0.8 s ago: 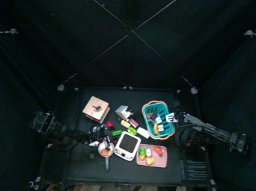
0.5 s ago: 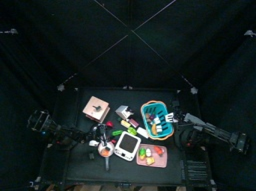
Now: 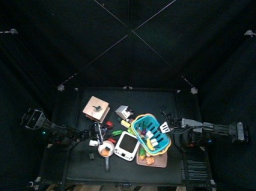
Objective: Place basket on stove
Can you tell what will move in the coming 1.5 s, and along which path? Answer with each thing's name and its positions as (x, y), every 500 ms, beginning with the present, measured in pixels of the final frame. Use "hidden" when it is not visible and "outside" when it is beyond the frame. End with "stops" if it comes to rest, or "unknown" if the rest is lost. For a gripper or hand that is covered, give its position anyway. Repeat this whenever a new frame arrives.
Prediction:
teal basket with orange rim: (151, 134) (140, 138) (132, 140) (128, 141)
robot's left gripper: (109, 132) (104, 129) (101, 129) (100, 130)
robot's right gripper: (158, 129) (146, 131) (139, 133) (135, 132)

